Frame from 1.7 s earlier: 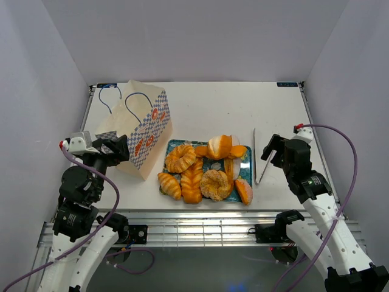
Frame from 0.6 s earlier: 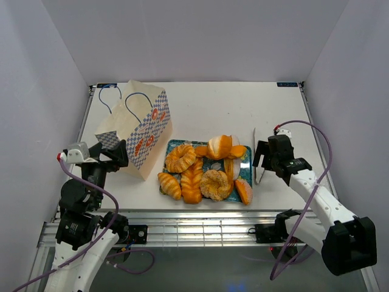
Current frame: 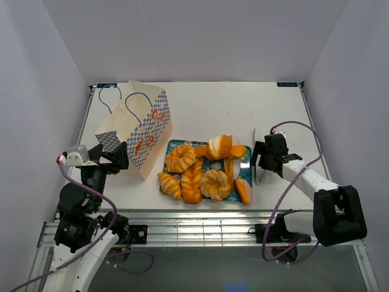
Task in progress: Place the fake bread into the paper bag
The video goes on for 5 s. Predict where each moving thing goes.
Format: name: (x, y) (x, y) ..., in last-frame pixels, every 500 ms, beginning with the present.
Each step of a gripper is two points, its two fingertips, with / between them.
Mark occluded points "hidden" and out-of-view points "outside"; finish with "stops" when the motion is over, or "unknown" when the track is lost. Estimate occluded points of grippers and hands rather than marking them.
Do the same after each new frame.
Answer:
metal tongs: (261, 158) (262, 158) (264, 157) (268, 153) (268, 148) (266, 146) (260, 148) (252, 146) (239, 150) (227, 156) (224, 160)
robot's right gripper: (254, 162)/(272, 166) (255, 161)/(270, 165) (257, 161)/(268, 164) (263, 157)/(274, 159) (267, 143)/(280, 144) (261, 153)/(274, 152) (256, 156)/(267, 153) (249, 153)/(260, 148) (238, 159)/(249, 149) (238, 171)/(247, 158) (233, 172)/(242, 160)

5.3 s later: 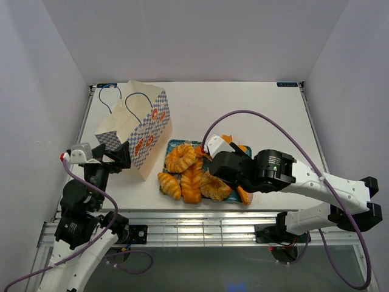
metal tongs: (222, 162) (222, 164) (224, 164) (224, 164) (224, 164) (224, 163) (224, 163) (217, 162) (204, 157) (183, 140) (161, 129)
orange and white bread roll: (219, 147) (219, 147) (220, 146) (220, 145) (220, 146) (219, 146) (214, 146) (198, 142) (171, 131) (147, 118) (137, 117)
robot's left gripper: (105, 143)/(127, 141) (105, 143)/(127, 141) (105, 143)/(127, 141) (105, 143)/(127, 141) (105, 143)/(127, 141) (105, 143)/(127, 141) (104, 143)/(127, 141) (104, 143)/(126, 141) (87, 128)/(111, 125) (81, 123)/(107, 119) (70, 125)/(96, 119)
robot's right gripper: (229, 174)/(239, 162) (229, 180)/(239, 169) (231, 182)/(240, 172) (232, 179)/(239, 172) (233, 180)/(239, 174) (231, 177)/(237, 172) (228, 174)/(234, 169) (220, 173)/(225, 167) (207, 163)/(212, 157) (177, 147)/(182, 140) (158, 135)/(162, 129)

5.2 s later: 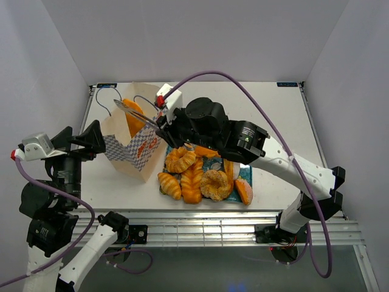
metal tongs: (154, 125) (152, 129) (180, 140) (212, 154) (217, 164) (209, 159) (203, 158) (201, 161) (200, 162) (201, 161) (205, 160)
robot's left gripper: (70, 125)/(96, 119) (87, 129)/(112, 124) (97, 133)/(121, 128) (100, 138)/(123, 134) (102, 138)/(125, 134) stops
robot's right gripper: (156, 131)/(160, 127) (156, 135)/(158, 132) (192, 142)/(195, 139) (218, 163)/(226, 156) (215, 176)/(227, 167) (208, 166)/(219, 164) (200, 163)/(210, 162) (198, 164)/(209, 164) (198, 167)/(206, 166) (200, 168)/(204, 167) (202, 162)/(205, 162)

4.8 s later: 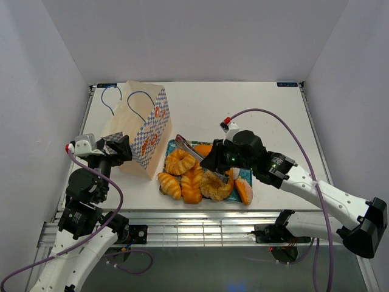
metal tongs: (202, 158) (209, 162) (213, 167) (209, 174) (208, 175) (211, 173) (207, 172) (205, 172) (203, 172) (206, 170) (209, 169)
robot's right gripper: (201, 163)/(204, 162) (208, 166)/(212, 166) (212, 172)/(219, 172) (208, 179)/(216, 179) (206, 178)/(214, 180) (209, 175)/(217, 177) (205, 174)/(213, 177) (203, 176)/(211, 179) (202, 175)/(208, 177) (205, 173)/(210, 175) (208, 172)/(212, 173)

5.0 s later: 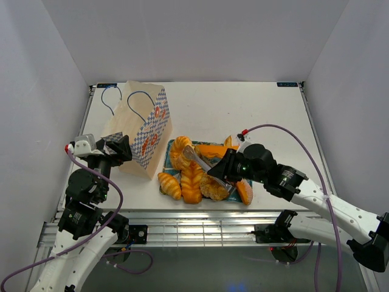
metal tongs: (209, 169) (212, 132) (207, 122) (210, 122) (206, 124) (183, 133) (177, 131) (172, 131) (176, 134) (162, 133) (162, 131)
twisted ring bread: (182, 153) (179, 104) (173, 92) (174, 90) (167, 92) (139, 106) (133, 106) (132, 106) (145, 111) (131, 113) (132, 113)
robot's left gripper: (103, 138)/(126, 135) (90, 114)/(116, 108) (87, 91)/(111, 84) (97, 95)/(117, 90) (109, 98)/(114, 96) (117, 97)/(117, 97) (118, 101)/(118, 101) (111, 104)/(111, 104) (108, 104)/(108, 104) (113, 103)/(113, 103) (113, 103)/(113, 103)
robot's right gripper: (208, 172)/(212, 173) (213, 138)/(217, 138) (209, 128)/(213, 127) (219, 128)/(223, 126) (206, 131)/(210, 129) (187, 142)/(191, 139) (177, 138)/(182, 136) (173, 138)/(178, 136) (178, 142)/(183, 140) (163, 140)/(168, 138) (163, 139)/(168, 137)

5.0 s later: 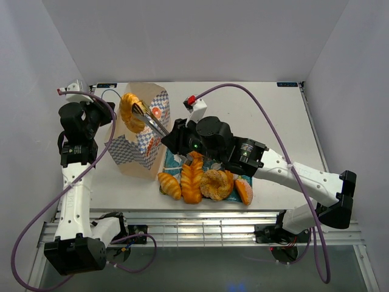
metal tongs: (162, 131) (157, 129) (156, 128) (157, 128) (160, 128) (192, 141) (224, 153) (253, 166) (254, 174) (248, 174) (246, 169)
twisted ring bread: (132, 113) (130, 109) (130, 108) (132, 112) (134, 123) (134, 125) (133, 127) stops
robot's right gripper: (163, 139)/(168, 137) (157, 134)/(163, 133) (156, 135)/(161, 134) (157, 135)/(163, 134) (156, 134)/(165, 132) (168, 138)/(176, 136) (229, 158)/(238, 158) (249, 170)/(257, 173) (250, 176)/(257, 181) (241, 177)/(248, 181) (244, 171)/(245, 173)

